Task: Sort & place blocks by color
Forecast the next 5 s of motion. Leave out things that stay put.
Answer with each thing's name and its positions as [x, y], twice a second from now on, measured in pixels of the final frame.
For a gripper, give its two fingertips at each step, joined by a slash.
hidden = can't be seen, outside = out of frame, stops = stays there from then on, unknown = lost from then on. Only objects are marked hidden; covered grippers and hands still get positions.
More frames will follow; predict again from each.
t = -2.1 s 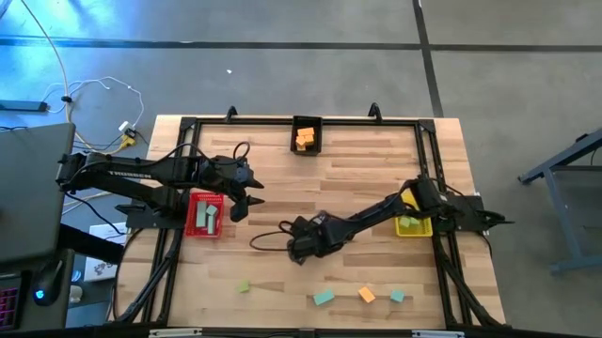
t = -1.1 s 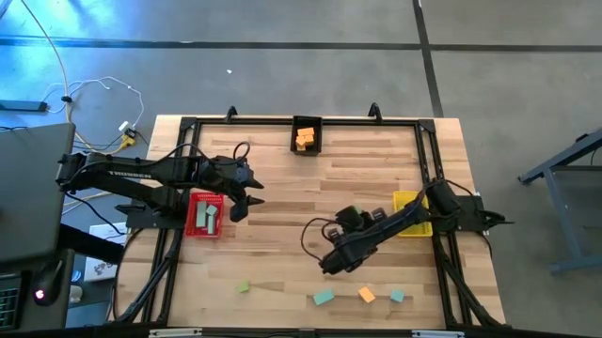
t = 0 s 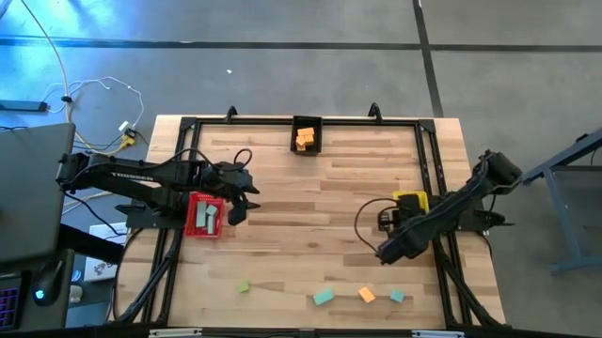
robot's left gripper: [260, 194]/[260, 206] [261, 198]/[261, 210] [262, 205]/[261, 217] stops
robot's right gripper: [403, 210]/[410, 210] [405, 219]/[412, 219] [406, 217]/[416, 217] [389, 225]/[400, 223] [378, 249]/[388, 245] [384, 270]/[396, 263] [388, 283]/[403, 281] [394, 293]/[405, 284] [393, 298]/[400, 286] [395, 304]/[401, 291] [393, 303]/[399, 292]

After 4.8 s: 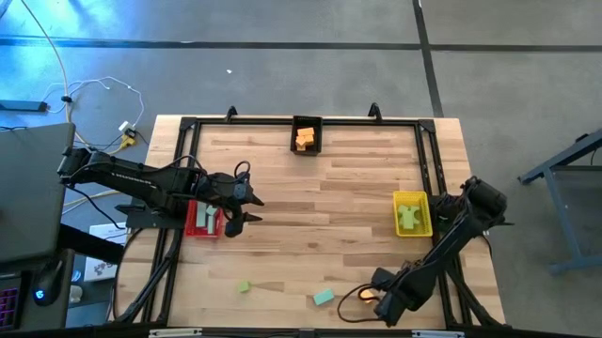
small teal block: hidden hidden hidden hidden hidden [311, 242] [291, 224] [282, 213] [279, 206] [277, 199] [277, 201]
robot's left gripper: [264, 206]/[262, 219] [264, 206]/[262, 219] [264, 206]/[262, 219] [262, 206]/[260, 219] [262, 209]/[259, 222] [268, 207]/[264, 221] [273, 199]/[271, 214] [274, 198]/[272, 213] [275, 196]/[274, 211] stops
robot's right gripper: [394, 303]/[400, 290] [394, 304]/[397, 298] [383, 301]/[387, 295] [366, 271]/[370, 266] [340, 255]/[344, 250] [310, 246]/[313, 240] [285, 230]/[287, 225] [275, 213]/[276, 208] [272, 205]/[273, 200] stops

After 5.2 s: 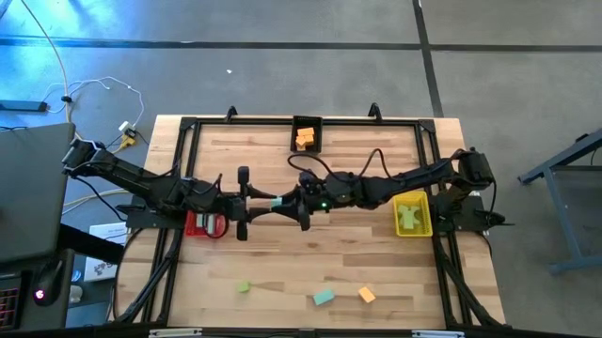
small teal block: [277, 202] [269, 211] hidden hidden hidden hidden hidden [201, 221] stops
robot's left gripper: [277, 199]/[276, 207] [265, 207]/[264, 215] [237, 210]/[237, 217] [212, 202]/[214, 209] [205, 206]/[207, 213] [206, 202]/[208, 211] [207, 204]/[210, 214] [220, 210]/[222, 220] stops
robot's right gripper: [272, 209]/[273, 203] [276, 218]/[278, 209] [278, 227]/[280, 217] [279, 228]/[280, 218] [286, 239]/[287, 228] [297, 260]/[297, 248] [308, 277]/[307, 264] [330, 287]/[331, 274] [351, 281]/[360, 273] [364, 285]/[376, 281] [364, 294]/[375, 289]

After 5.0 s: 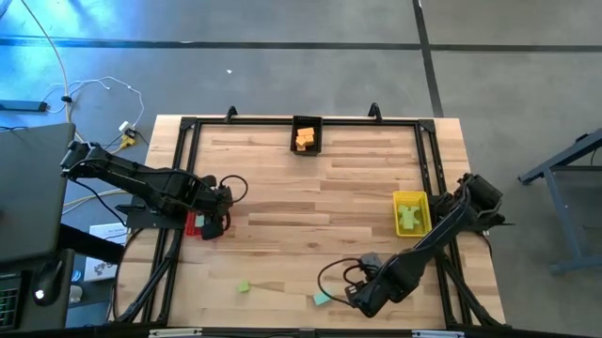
robot's left gripper: [222, 208]/[224, 219] [222, 208]/[224, 219] [226, 208]/[227, 219] [233, 207]/[234, 217] [238, 207]/[238, 218] stops
robot's right gripper: [364, 294]/[375, 289] [363, 300]/[375, 295] [364, 301]/[375, 297] [365, 300]/[371, 297] [351, 285]/[357, 281] [334, 251]/[339, 247] [311, 213]/[316, 208] [296, 170]/[301, 166] [307, 135]/[312, 133] [307, 131]/[312, 128] [307, 138]/[312, 136]

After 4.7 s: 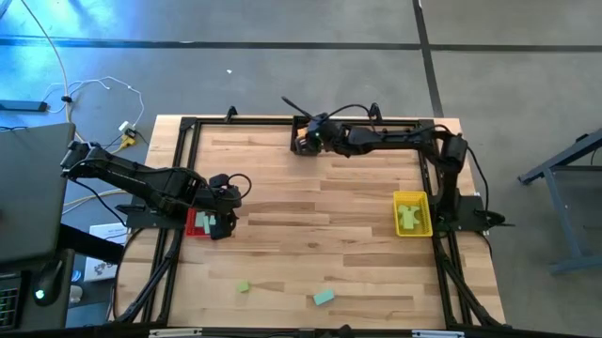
robot's left gripper: [238, 207]/[238, 218] [238, 207]/[238, 218] [238, 207]/[238, 218] [236, 215]/[235, 226] [234, 220]/[233, 232] [234, 219]/[234, 231] [234, 218]/[235, 229] stops
robot's right gripper: [307, 135]/[312, 133] [309, 134]/[315, 132] [302, 128]/[313, 125] [291, 148]/[298, 144] [287, 185]/[294, 177] [289, 231]/[293, 220] [296, 258]/[297, 243] [320, 282]/[319, 268] [325, 289]/[323, 275] [325, 297]/[322, 284] [329, 305]/[325, 292]

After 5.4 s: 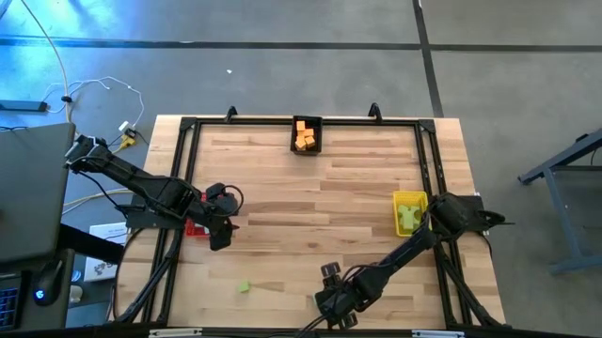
long teal block: hidden hidden [302, 266] [284, 243] [271, 228] [262, 219] [260, 217] [259, 216] [257, 215] [249, 210] [239, 203]
robot's left gripper: [238, 216]/[239, 227] [238, 215]/[239, 226] [243, 216]/[245, 227] [254, 220]/[256, 230] [259, 220]/[260, 230] [260, 213]/[262, 223] [261, 212]/[263, 222] [263, 214]/[263, 218] [262, 215]/[262, 218] [252, 210]/[253, 212] [230, 199]/[231, 201]
robot's right gripper: [328, 304]/[324, 291] [324, 300]/[324, 294] [305, 270]/[306, 264] [287, 238]/[288, 231] [273, 223]/[273, 218] [266, 220]/[266, 215] [266, 220]/[265, 215] [266, 219]/[266, 214] [267, 219]/[266, 211] stops

